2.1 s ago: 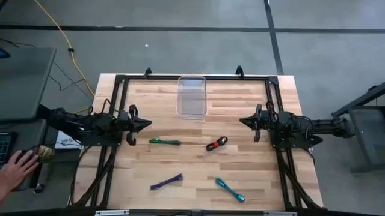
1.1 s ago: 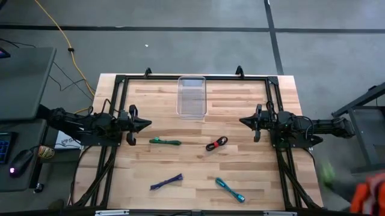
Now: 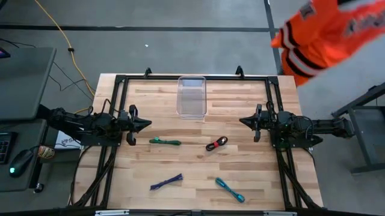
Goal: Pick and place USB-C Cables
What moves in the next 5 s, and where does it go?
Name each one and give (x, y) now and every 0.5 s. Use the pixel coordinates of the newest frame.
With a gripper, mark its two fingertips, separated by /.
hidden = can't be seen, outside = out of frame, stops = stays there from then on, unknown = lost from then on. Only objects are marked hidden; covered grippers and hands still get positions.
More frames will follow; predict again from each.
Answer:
robot's right gripper: (239, 120)/(239, 120) (239, 120)/(239, 120) (239, 120)/(239, 120) (239, 120)/(239, 120) (239, 120)/(239, 120) (239, 120)/(239, 120) (240, 119)/(240, 119) (247, 113)/(246, 111) (227, 150)/(223, 140) (218, 152)/(216, 141) (217, 151)/(215, 141)

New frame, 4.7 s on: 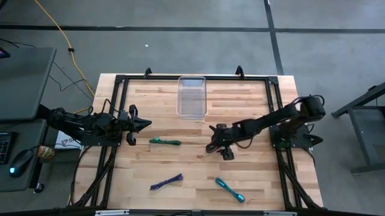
black cable with red strap: (217, 143) (216, 145) (217, 145) (223, 143) (236, 136) (223, 114) (211, 102) (208, 107) (208, 116) (208, 123) (208, 122)
robot's right gripper: (216, 152)/(214, 142) (217, 151)/(215, 141) (218, 150)/(216, 144) (233, 143)/(232, 142) (234, 138)/(234, 137) (220, 114)/(220, 113) (208, 103)/(209, 102) (206, 108)/(206, 107) (206, 123)/(205, 122) stops

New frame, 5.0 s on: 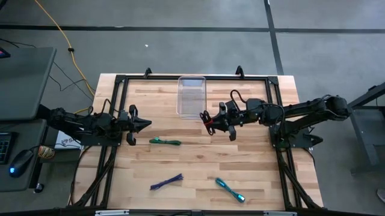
black cable with red strap: (208, 122) (208, 122) (208, 121) (208, 120) (208, 121) (188, 101) (189, 96) (189, 99) stops
robot's left gripper: (151, 123)/(151, 123) (151, 123)/(151, 123) (150, 118)/(149, 121) (157, 111)/(158, 121) (163, 114)/(163, 124) (157, 102)/(159, 112) (156, 100)/(157, 109) stops
robot's right gripper: (206, 124)/(206, 123) (206, 124)/(206, 123) (206, 122)/(205, 121) (206, 122)/(205, 120) (206, 123)/(206, 122) (186, 101)/(187, 100) (186, 94)/(187, 94) (188, 99)/(189, 99) (188, 103)/(190, 102) stops

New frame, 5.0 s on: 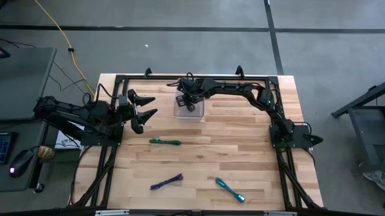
robot's left gripper: (155, 99)/(157, 109) (155, 99)/(157, 109) (155, 99)/(157, 109) (155, 99)/(157, 109) (156, 99)/(157, 109) (157, 102)/(157, 112) (157, 106)/(157, 116) (161, 109)/(161, 119) (168, 124)/(169, 135) (166, 131)/(167, 141) (167, 138)/(167, 147)
robot's right gripper: (186, 102)/(192, 100) (185, 102)/(193, 100) (189, 96)/(196, 91) (211, 109)/(216, 102) (222, 114)/(222, 105) (222, 116)/(222, 106) stops

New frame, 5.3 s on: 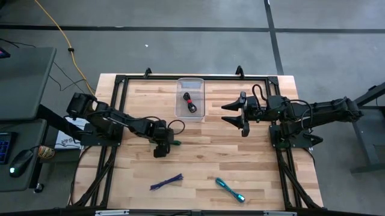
green bundled cable: (165, 142) (165, 142) (165, 140) (169, 128) (169, 109) (172, 112) (184, 118) (197, 124) stops
robot's left gripper: (166, 138)/(166, 147) (167, 139)/(167, 144) (167, 141)/(167, 141) (175, 126)/(175, 126) (172, 110)/(172, 110) (172, 111)/(172, 111) (190, 122)/(190, 122) (200, 124)/(200, 124) (200, 123)/(200, 123) (200, 126)/(200, 126) (203, 126)/(203, 126)
robot's right gripper: (222, 117)/(221, 108) (222, 117)/(221, 108) (222, 117)/(221, 108) (222, 117)/(222, 108) (222, 117)/(222, 107) (221, 112)/(221, 105) (204, 116)/(204, 109) (198, 119)/(197, 112) stops

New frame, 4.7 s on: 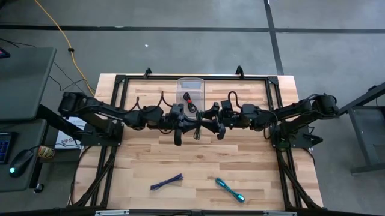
green bundled cable: (198, 125) (199, 125) (201, 125) (201, 126) (214, 118) (221, 114) (212, 106) (201, 98) (197, 100) (193, 101) (190, 103)
robot's left gripper: (201, 125)/(201, 125) (203, 126)/(203, 126) (203, 126)/(203, 126) (199, 120)/(199, 124) (170, 105)/(169, 113) (153, 100)/(152, 107) stops
robot's right gripper: (197, 121)/(196, 114) (196, 122)/(196, 116) (196, 120)/(196, 119) (196, 121)/(196, 121) (209, 113)/(209, 113) (217, 108)/(217, 108) (217, 106)/(217, 106) (190, 87)/(191, 87) (183, 87)/(183, 87) (185, 95)/(185, 95) (185, 97)/(186, 97)

